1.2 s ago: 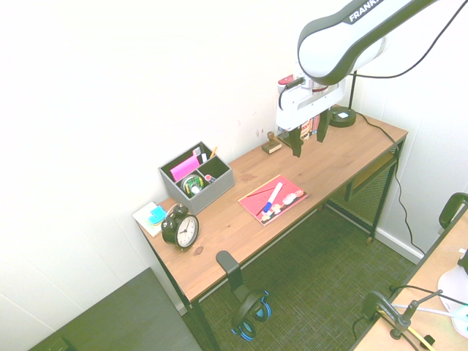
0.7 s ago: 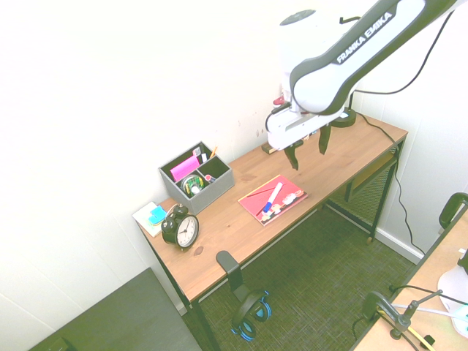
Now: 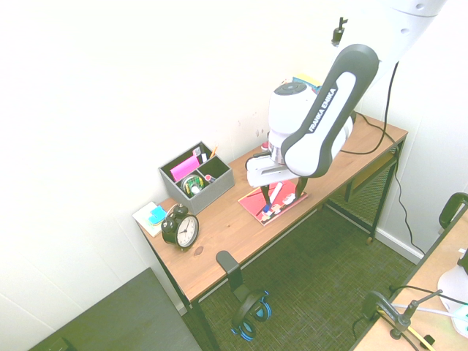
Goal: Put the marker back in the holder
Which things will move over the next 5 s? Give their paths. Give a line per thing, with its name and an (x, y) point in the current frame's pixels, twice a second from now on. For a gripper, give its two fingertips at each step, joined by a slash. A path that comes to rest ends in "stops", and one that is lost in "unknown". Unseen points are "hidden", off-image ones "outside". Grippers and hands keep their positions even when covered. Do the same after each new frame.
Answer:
white marker with blue cap: (273, 197) (273, 197) (271, 197) (266, 198) (252, 192) (227, 178) (219, 176) (215, 171) (209, 165) (209, 167) (207, 170)
robot gripper: (269, 206)/(297, 198) (256, 208)/(283, 202) (250, 210)/(273, 205) (257, 209)/(268, 206) (250, 202)/(255, 201) (224, 186)/(229, 187) (214, 183)/(219, 185) (209, 176)/(215, 180) (202, 169)/(208, 172) (201, 171)/(207, 175) (199, 173)/(205, 178)

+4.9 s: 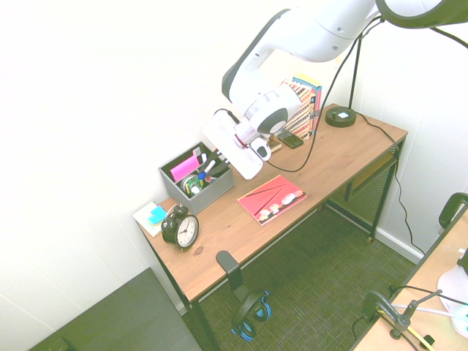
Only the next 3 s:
white marker with blue cap: (208, 169) (205, 173) (207, 175) (212, 177) stops
robot gripper: (200, 173)/(205, 177) (198, 175)/(203, 180) (196, 174)/(204, 182) (202, 170)/(215, 179) (227, 165)/(242, 165) (251, 161)/(270, 151) (266, 158)/(286, 142)

